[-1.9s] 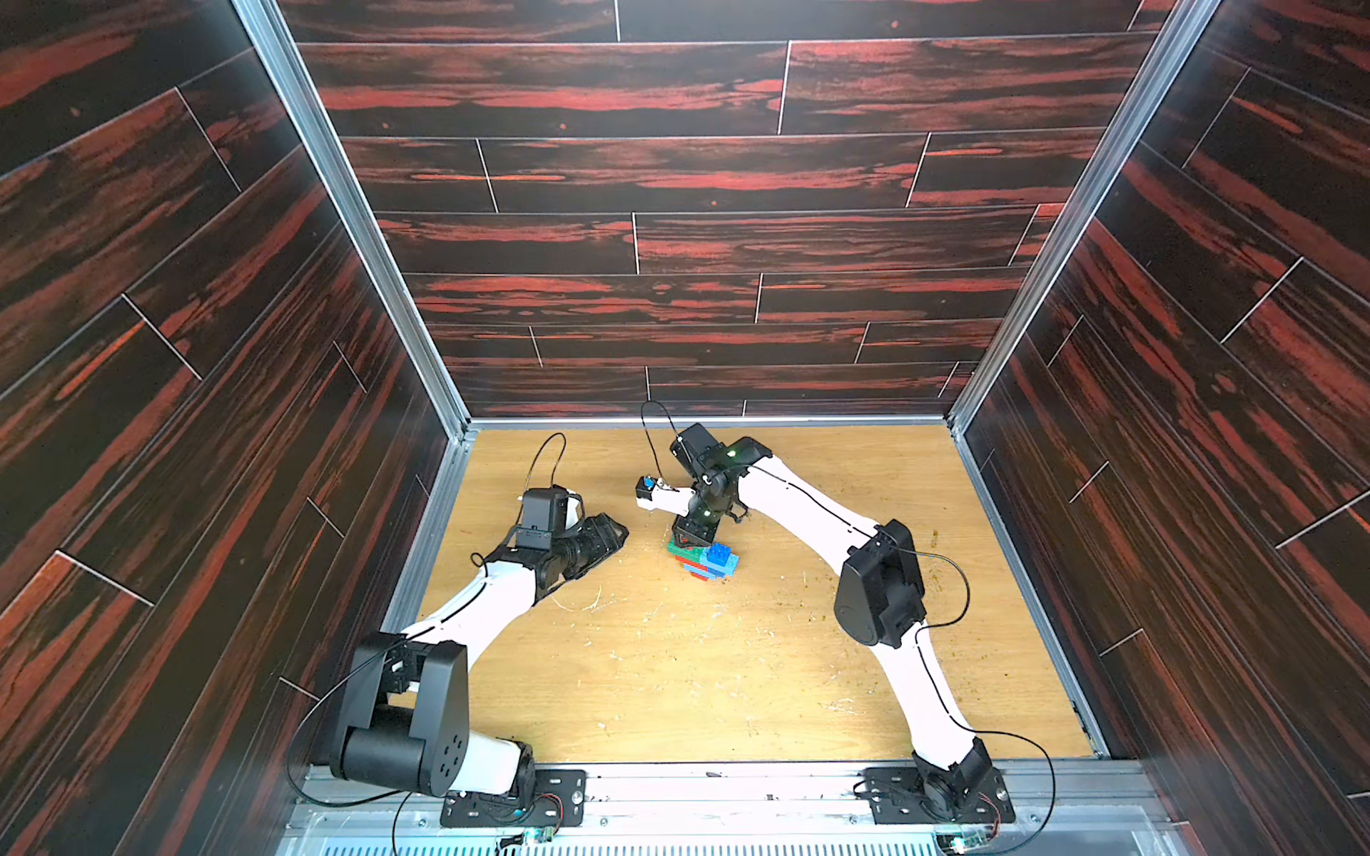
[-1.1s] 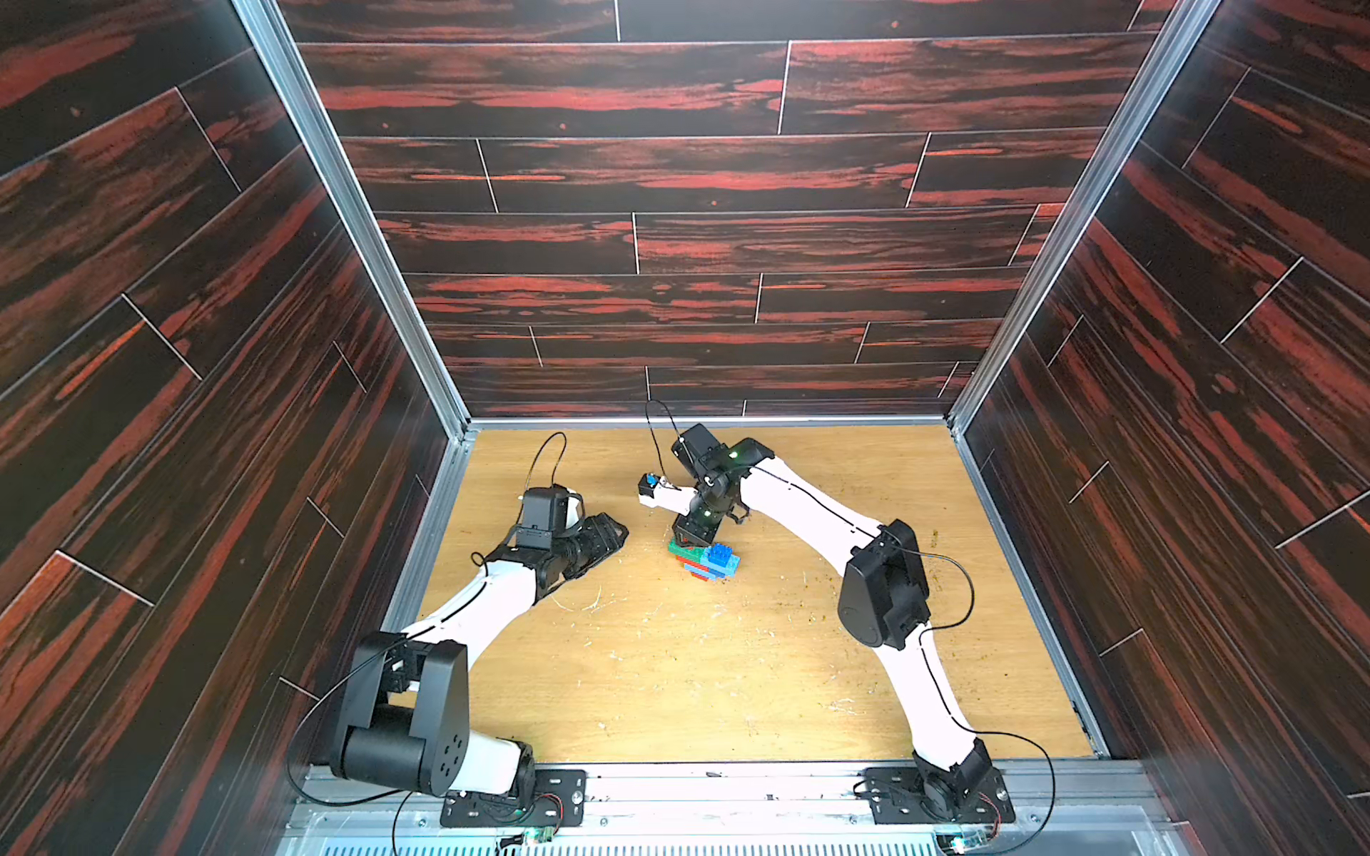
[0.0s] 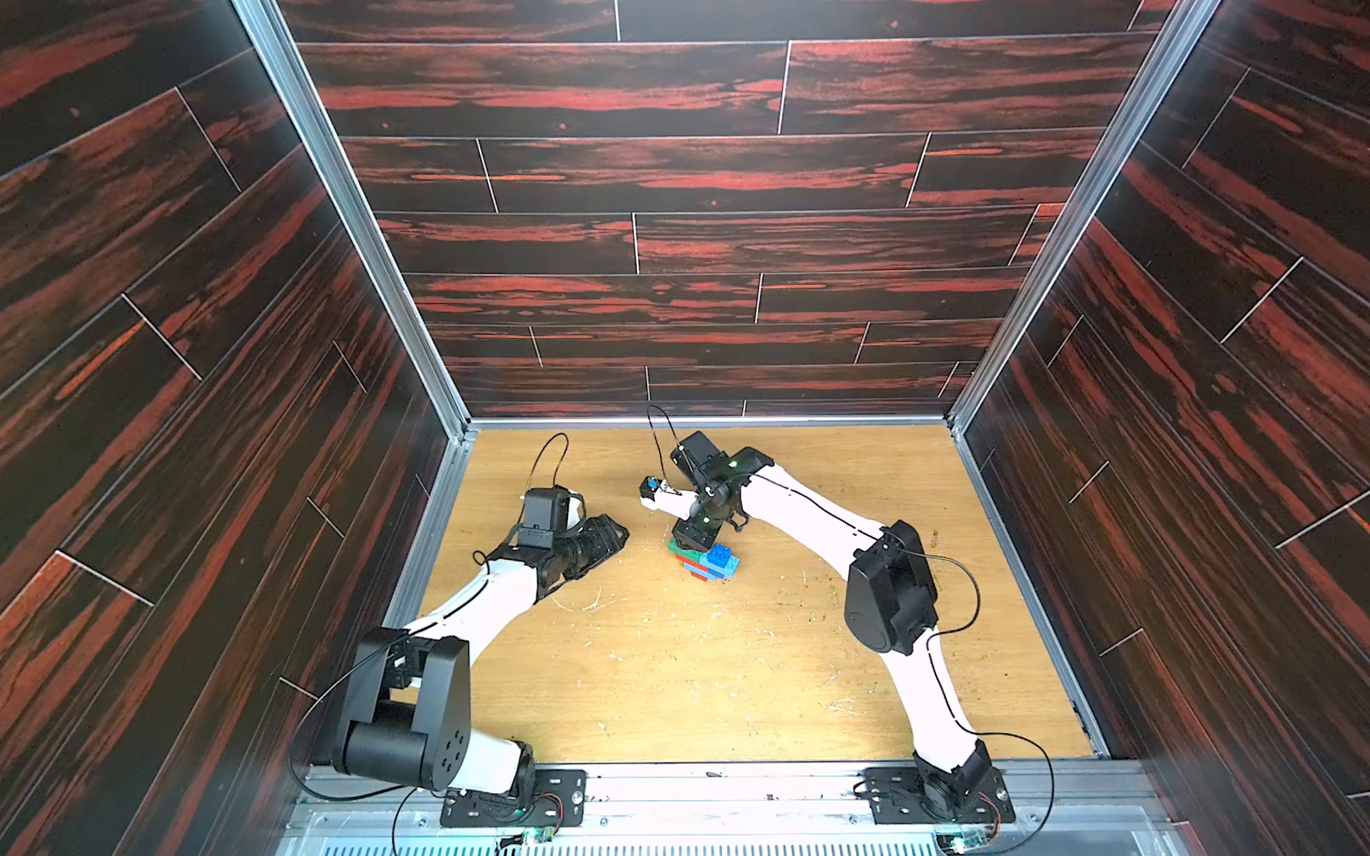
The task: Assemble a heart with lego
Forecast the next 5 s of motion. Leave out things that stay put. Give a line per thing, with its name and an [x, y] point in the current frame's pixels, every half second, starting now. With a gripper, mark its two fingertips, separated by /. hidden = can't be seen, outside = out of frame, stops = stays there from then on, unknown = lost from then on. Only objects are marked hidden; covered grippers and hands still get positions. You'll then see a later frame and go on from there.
robot's left gripper: [601, 551]/[627, 533] [601, 551]/[627, 533] [601, 552]/[627, 535] [602, 551]/[627, 533] [602, 551]/[627, 533] [602, 552]/[627, 534] [603, 552]/[628, 535] [639, 541]/[665, 529] [651, 547]/[677, 536] [656, 556]/[683, 546] [653, 557]/[681, 548]
robot's right gripper: [681, 546]/[688, 530] [678, 541]/[687, 527] [678, 540]/[687, 528] [674, 537]/[683, 524] [675, 542]/[684, 531] [676, 555]/[685, 542] [679, 536]/[688, 523] [707, 542]/[716, 529] [719, 552]/[729, 541] [739, 570]/[750, 558] [750, 577]/[761, 566]

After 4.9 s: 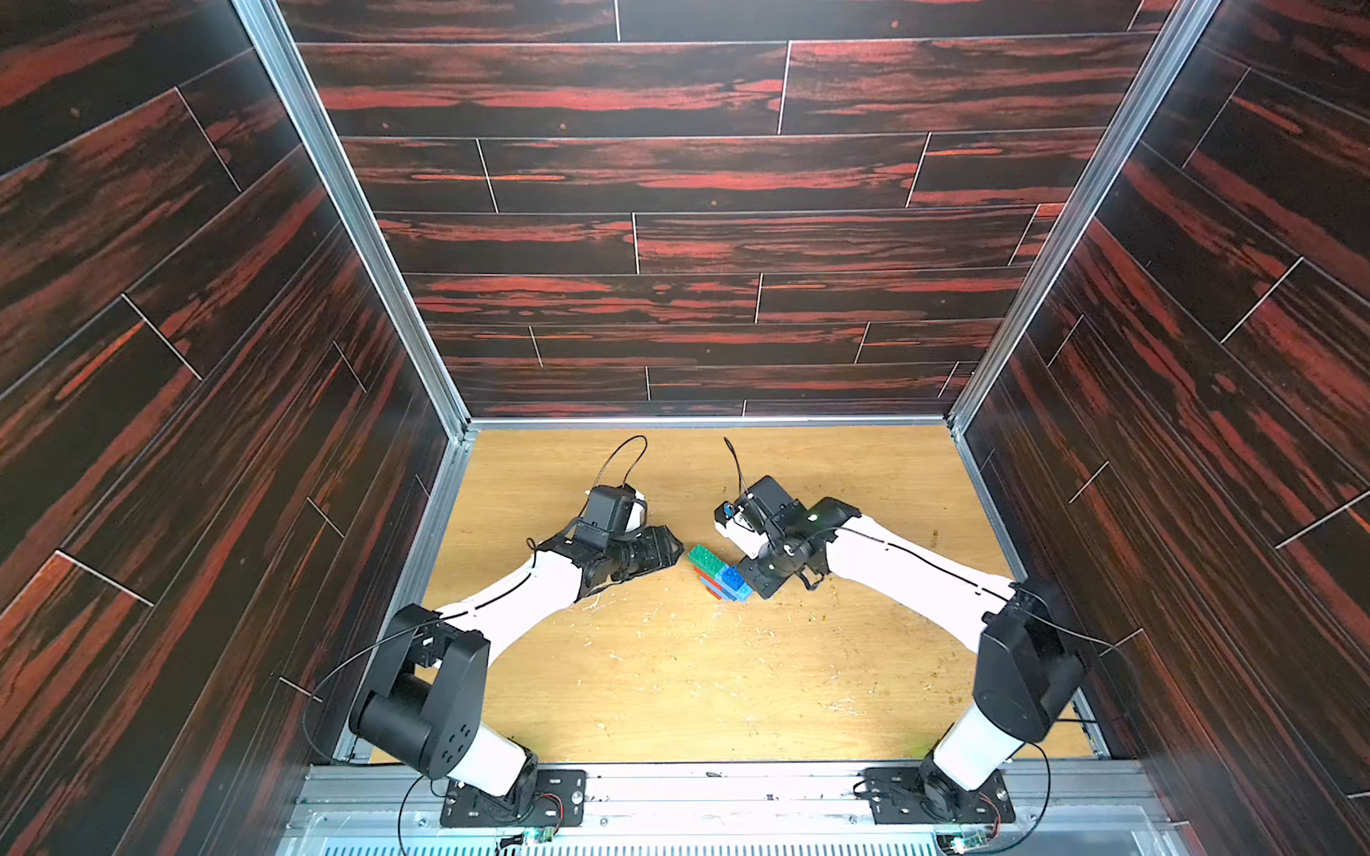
robot's left gripper: [654, 558]/[682, 548] [639, 547]/[670, 534] [622, 540]/[651, 525] [624, 540]/[653, 525] [624, 540]/[653, 525] [624, 540]/[653, 525] [624, 542]/[653, 526] [625, 542]/[654, 527] [651, 545]/[685, 529] [671, 562]/[705, 551] [683, 555]/[712, 545]
robot's right gripper: [749, 580]/[760, 568] [705, 556]/[717, 545] [695, 552]/[706, 542] [697, 553]/[708, 542] [698, 557]/[709, 546] [697, 556]/[708, 545] [694, 556]/[708, 541] [690, 555]/[712, 534] [729, 572]/[759, 550] [725, 586]/[752, 566] [726, 582]/[744, 569]

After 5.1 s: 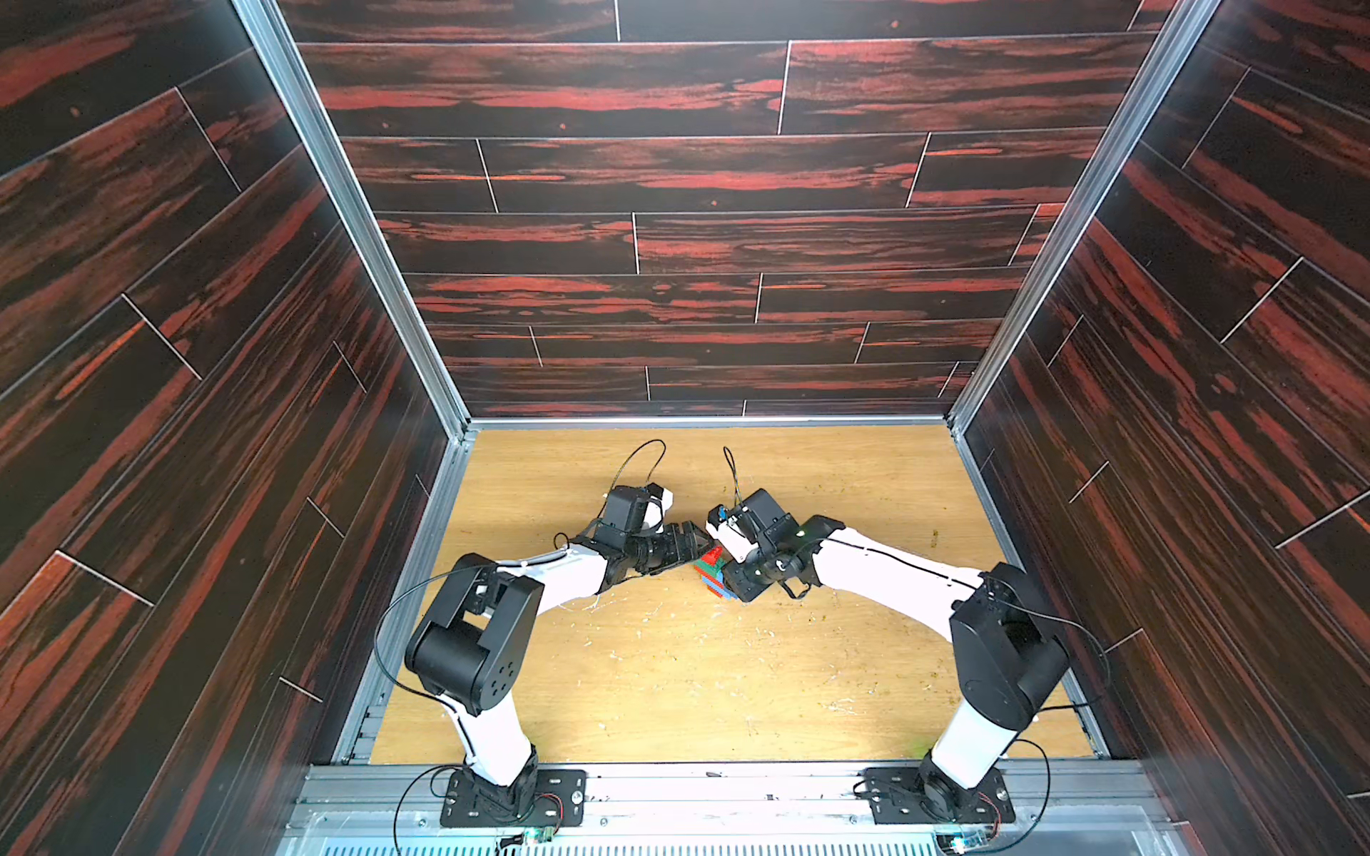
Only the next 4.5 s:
robot's left gripper: [686, 554]/[714, 543] [682, 551]/[711, 544] [684, 549]/[711, 542] [690, 550]/[711, 543] [692, 547]/[710, 542] [656, 545]/[687, 538] [602, 535]/[639, 523] [492, 531]/[545, 506] [479, 555]/[529, 537] unknown
robot's right gripper: [726, 584]/[742, 572] [727, 584]/[741, 573] [727, 583]/[739, 573] [726, 582]/[739, 572] [726, 580]/[739, 571] [725, 579]/[738, 571] [726, 578]/[741, 577] [811, 507]/[858, 510] [864, 552]/[915, 554] unknown

